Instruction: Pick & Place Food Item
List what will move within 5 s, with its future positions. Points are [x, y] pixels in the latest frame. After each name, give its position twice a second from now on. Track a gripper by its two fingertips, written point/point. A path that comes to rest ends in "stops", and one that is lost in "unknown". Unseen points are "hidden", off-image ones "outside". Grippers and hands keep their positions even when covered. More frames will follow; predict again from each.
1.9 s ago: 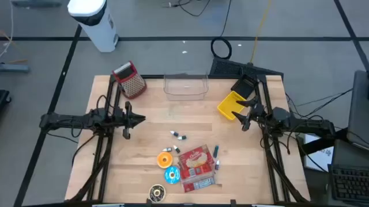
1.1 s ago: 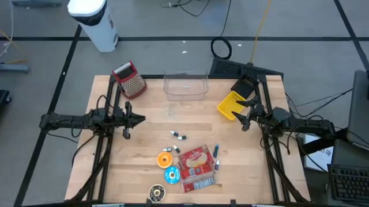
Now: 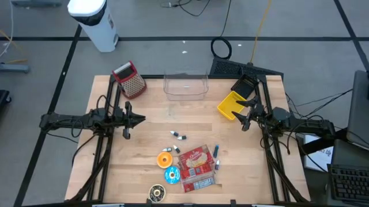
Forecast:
robot's right gripper: [230, 114]/[234, 105] [230, 114]/[234, 105] [230, 114]/[234, 105] [230, 114]/[234, 105] [230, 115]/[233, 106] [231, 111]/[232, 108] [227, 122]/[225, 118] [216, 150]/[213, 140] [215, 155]/[212, 145] [220, 154]/[217, 146] [221, 151]/[219, 146]

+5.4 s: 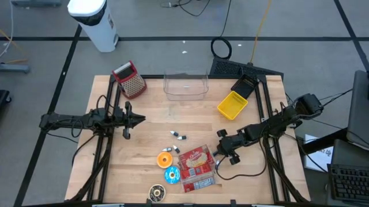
small blue tube: [217, 152] [219, 145] [215, 138] [214, 122] [215, 107] hidden hidden hidden hidden hidden [246, 85]
robot's right gripper: [221, 150]/[220, 147] [221, 145]/[220, 142] [219, 137]/[218, 134] [212, 127]/[213, 124] [220, 99]/[222, 97] [240, 85]/[242, 84] [242, 88]/[245, 87] [242, 89]/[245, 88] [242, 87]/[247, 86] [219, 94]/[221, 90] [218, 150]/[215, 142]

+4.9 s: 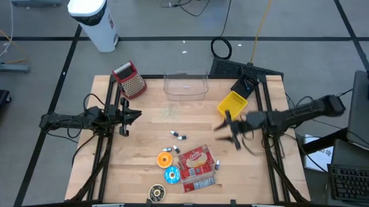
small white-capped dark bottle: [217, 165] [217, 165] [217, 165] [217, 165] [218, 166] [217, 165] [219, 159] [222, 144] [224, 126] [226, 108] hidden
robot's right gripper: [216, 140]/[213, 132] [220, 165]/[217, 157] [220, 169]/[216, 162] [219, 167]/[216, 162] [218, 166]/[217, 164] [218, 165]/[217, 163] [220, 161]/[219, 158] [222, 148]/[222, 145] [221, 127]/[222, 125] [224, 109]/[225, 108] [233, 95]/[234, 93]

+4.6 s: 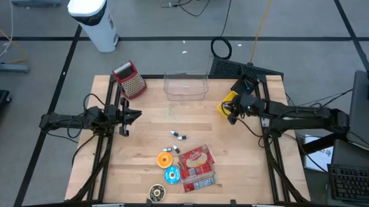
small white-capped dark bottle: [227, 105] hidden hidden hidden hidden hidden hidden hidden hidden [243, 95] [243, 95]
robot's right gripper: [225, 106]/[227, 105] [235, 92]/[237, 91] [243, 86]/[245, 85] [242, 89]/[244, 88] [241, 89]/[244, 88] [240, 90]/[245, 88] [240, 90]/[245, 88] [239, 90]/[244, 88] [219, 103]/[219, 99] [224, 140]/[221, 135] [227, 147]/[223, 142]

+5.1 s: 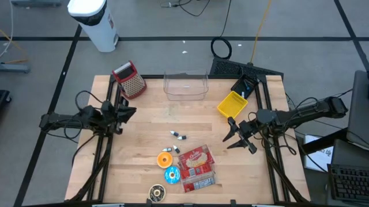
small white-capped dark bottle: [175, 133] [175, 133] [175, 133] [175, 133] [175, 133] [175, 133] [175, 133] [178, 129] [190, 128] [197, 122] [197, 122]
robot's left gripper: [136, 109]/[136, 110] [128, 103]/[128, 105] [146, 110]/[145, 112] [168, 120]/[169, 130] [174, 128]/[174, 137] [174, 129]/[174, 137] [173, 130]/[174, 136] [176, 129]/[176, 131] [189, 126]/[189, 128] [196, 121]/[195, 123] [196, 120]/[195, 122]
robot's right gripper: [227, 147]/[223, 142] [225, 144]/[221, 138] [224, 144]/[221, 137] [224, 143]/[221, 137] [224, 144]/[221, 138] [224, 144]/[221, 138] [224, 144]/[221, 138] [224, 144]/[221, 138] [213, 139]/[211, 133] [203, 126]/[203, 119] [194, 125]/[193, 118]

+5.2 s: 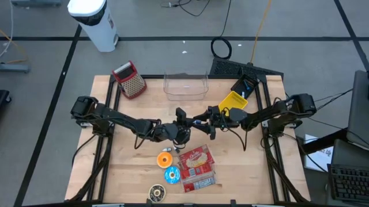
small white-capped dark bottle: [197, 122] [197, 121] [197, 121] [197, 121] [202, 117] [219, 103] [237, 95] [243, 93] [243, 94] [243, 94] hidden
robot's left gripper: [195, 119]/[195, 122] [195, 119]/[195, 121] [195, 120]/[195, 123] [195, 119]/[196, 128] [189, 117]/[191, 127] [177, 110]/[180, 117] [176, 111]/[178, 117] [176, 111]/[179, 117] [176, 111]/[179, 116] [179, 124]/[180, 130] [182, 135]/[183, 141]
robot's right gripper: [193, 125]/[193, 118] [193, 123]/[193, 120] [193, 123]/[193, 121] [193, 122]/[193, 120] [199, 118]/[199, 116] [216, 103]/[217, 101] [237, 93]/[239, 92] [242, 91]/[245, 90] [241, 91]/[247, 89] [232, 93]/[236, 90] [226, 98]/[229, 93]

